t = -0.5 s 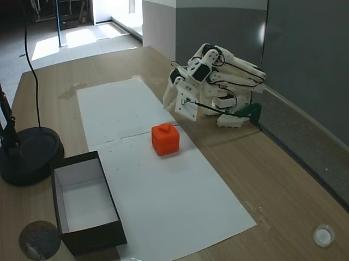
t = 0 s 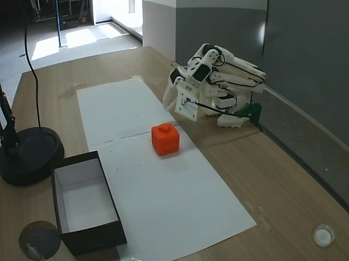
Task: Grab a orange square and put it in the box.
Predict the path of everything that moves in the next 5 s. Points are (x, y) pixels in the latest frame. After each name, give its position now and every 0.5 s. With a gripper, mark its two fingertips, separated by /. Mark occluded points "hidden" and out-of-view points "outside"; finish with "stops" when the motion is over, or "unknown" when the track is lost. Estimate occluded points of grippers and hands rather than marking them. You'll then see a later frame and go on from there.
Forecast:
orange cube: (165, 139) (165, 139) (165, 139) (165, 139) (165, 139) (165, 139) (133, 115) (90, 116) (76, 143) (81, 170) (90, 195)
white robot gripper: (164, 108)/(167, 110) (159, 108)/(171, 109) (153, 109)/(175, 107) (148, 109)/(178, 105) (148, 128)/(177, 121) (152, 137)/(176, 130) (122, 111)/(144, 112) (79, 107)/(104, 114) (63, 135)/(90, 140) outside outside

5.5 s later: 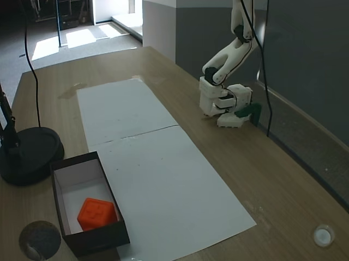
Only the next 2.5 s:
white robot gripper: outside outside (183, 5)/(182, 9) (151, 59)/(152, 66) (152, 104)/(154, 108) (156, 115)/(159, 118)

